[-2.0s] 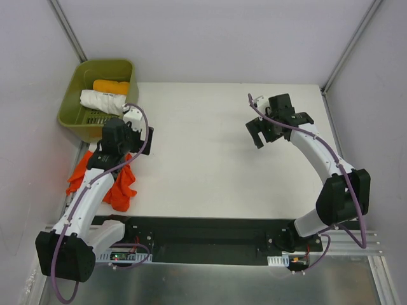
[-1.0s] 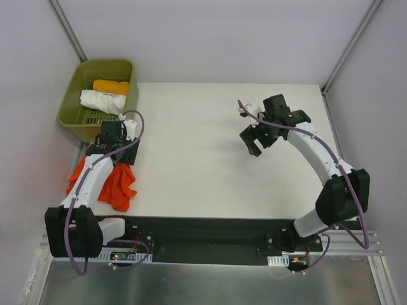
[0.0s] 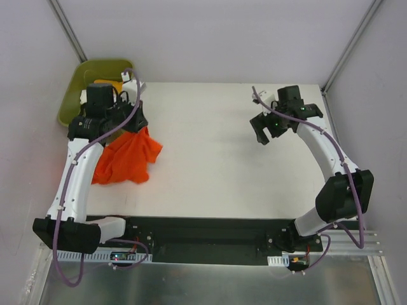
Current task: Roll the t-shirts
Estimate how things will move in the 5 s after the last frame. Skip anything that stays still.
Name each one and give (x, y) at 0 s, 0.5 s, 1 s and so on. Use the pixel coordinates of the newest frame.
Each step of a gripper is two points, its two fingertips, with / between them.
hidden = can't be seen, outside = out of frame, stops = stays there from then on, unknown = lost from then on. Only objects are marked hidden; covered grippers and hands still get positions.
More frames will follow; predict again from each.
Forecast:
orange-red t-shirt: (126, 159) (187, 132) (206, 152) (210, 159) (210, 159) (210, 159) (210, 159) (210, 158) (208, 153) (220, 174) (231, 186)
robot's left gripper: (146, 122)/(147, 122) (181, 85)/(181, 86) (171, 141)/(186, 149) (148, 142)/(164, 147) (148, 133)/(165, 138) (154, 127)/(169, 131) (144, 124)/(161, 129) (111, 133)/(132, 132) (114, 138)/(132, 135) (143, 124)/(159, 130) (182, 147)/(191, 156)
robot's right gripper: (258, 141)/(274, 128) (260, 128)/(278, 116) (253, 143)/(268, 128) (225, 161)/(234, 148) (233, 157)/(233, 157) (241, 119)/(243, 116) (211, 164)/(213, 151) (183, 184)/(186, 172) (185, 169)/(186, 168) (257, 117)/(258, 116) (278, 140)/(279, 139)

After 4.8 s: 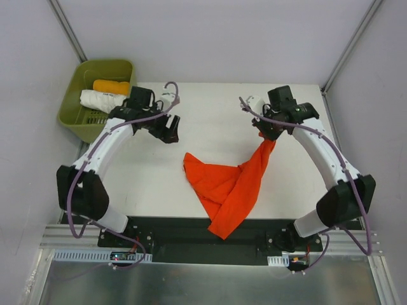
orange-red t-shirt: (230, 186) (232, 187) (233, 187) (234, 187) (234, 182) (237, 178) (240, 177) stops
robot's left gripper: (166, 131)/(178, 140) (178, 147)/(189, 154) (153, 128)/(168, 132) (144, 140)/(160, 143) (145, 140)/(160, 142) (165, 140)/(179, 145) (171, 140)/(184, 146) (168, 151)/(181, 156) stops
robot's right gripper: (265, 136)/(266, 135) (265, 143)/(273, 134) (221, 188)/(220, 179) (220, 201)/(218, 193) (223, 177)/(223, 177) (272, 134)/(272, 134) (262, 115)/(267, 109) (240, 135)/(244, 130) (236, 133)/(239, 130) (236, 131)/(239, 127) (236, 127)/(239, 123)

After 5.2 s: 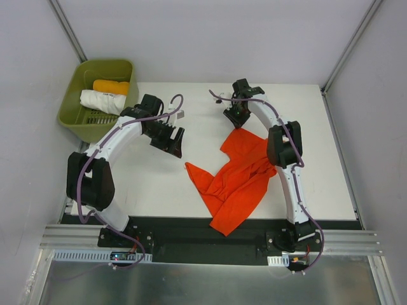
orange-red t-shirt: (240, 177) (241, 176) (245, 164) (244, 168) (245, 167) (247, 166) (245, 165) (244, 126) (258, 110) (220, 133) (235, 155)
robot's left gripper: (168, 151)/(181, 156) (170, 148)/(183, 153) (180, 149)/(191, 155) (177, 151)/(187, 159) (178, 153)/(184, 162) (184, 154)/(187, 161) (185, 158)/(185, 158) (170, 106)/(171, 107) (144, 107)/(145, 108) (113, 102)/(114, 103) (71, 97)/(73, 98)
robot's right gripper: (237, 128)/(239, 125) (239, 124)/(239, 124) (261, 87)/(261, 87) (277, 93)/(277, 93) (280, 91)/(280, 91) (280, 91)/(280, 91) (280, 92)/(280, 92) (293, 73)/(293, 73) (328, 69)/(328, 69) (337, 84)/(337, 84) (395, 107)/(395, 107)

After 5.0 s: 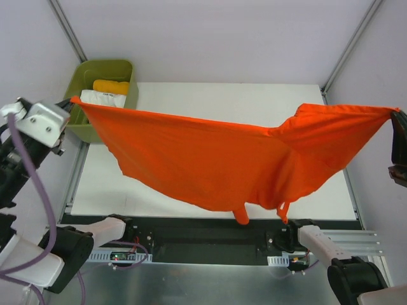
orange-red t-shirt: (235, 156) (232, 161) (215, 165) (218, 144) (218, 143) (223, 135) (237, 120) (238, 158) (229, 190) (219, 196) (222, 171)
robot's left gripper: (71, 97)/(73, 98) (90, 79)/(92, 80) (156, 105)/(156, 106) (161, 97)/(162, 98) (161, 98)/(162, 98) (158, 82)/(158, 83) (132, 90)/(133, 91) (93, 106)/(95, 107) (132, 94)/(133, 94) (171, 121)/(171, 122) (173, 104)/(173, 105)
robot's right gripper: (395, 107)/(395, 107) (388, 73)/(388, 73) (287, 90)/(287, 90) (281, 88)/(281, 88) (281, 92)/(281, 92) (295, 75)/(295, 75) (341, 73)/(341, 73) (389, 126)/(389, 126) (337, 94)/(337, 94) (283, 138)/(283, 138) (281, 111)/(281, 111)

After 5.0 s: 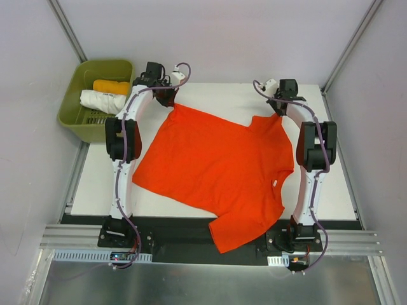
orange-red t-shirt: (222, 171) (224, 161) (226, 160) (227, 159) (227, 160) (227, 164) (227, 168) stops
robot's left gripper: (173, 104)/(173, 104) (174, 98)/(174, 99) (177, 99)/(177, 99) (174, 98)/(174, 99) (173, 95)/(174, 96) (169, 102)/(169, 103) (165, 113)/(165, 114) (163, 124)/(163, 125) (161, 130)/(161, 131) (158, 133)/(157, 137) (160, 109)/(162, 116)
robot's right gripper: (280, 110)/(280, 110) (284, 98)/(284, 98) (285, 100)/(285, 100) (290, 100)/(290, 100) (291, 113)/(291, 113) (290, 125)/(290, 125) (286, 142)/(286, 142) (283, 159)/(283, 159) (284, 165)/(284, 165) (282, 174)/(286, 172) (288, 140)/(295, 138)

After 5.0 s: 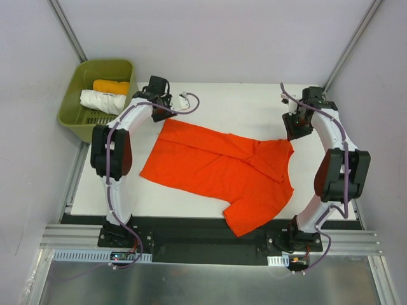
orange-red t-shirt: (226, 170) (226, 170) (226, 170) (230, 169) (231, 169) (231, 169) (231, 167) (229, 165) (229, 164) (229, 164) (230, 155)
robot's left gripper: (159, 111)/(161, 118) (166, 121)/(167, 123) (166, 123)/(167, 124) (163, 126)/(163, 126) (164, 122)/(167, 125) (173, 118)/(176, 119) (169, 121)/(171, 122) (167, 120)/(169, 121) (167, 114)/(170, 116) stops
robot's right gripper: (289, 140)/(295, 138) (290, 139)/(295, 139) (285, 143)/(286, 143) (293, 143)/(293, 143) (293, 141)/(297, 143) (291, 141)/(296, 143) (295, 142)/(295, 142) (296, 141)/(303, 143) (304, 127)/(308, 127) (295, 140)/(295, 140) (294, 130)/(294, 130)

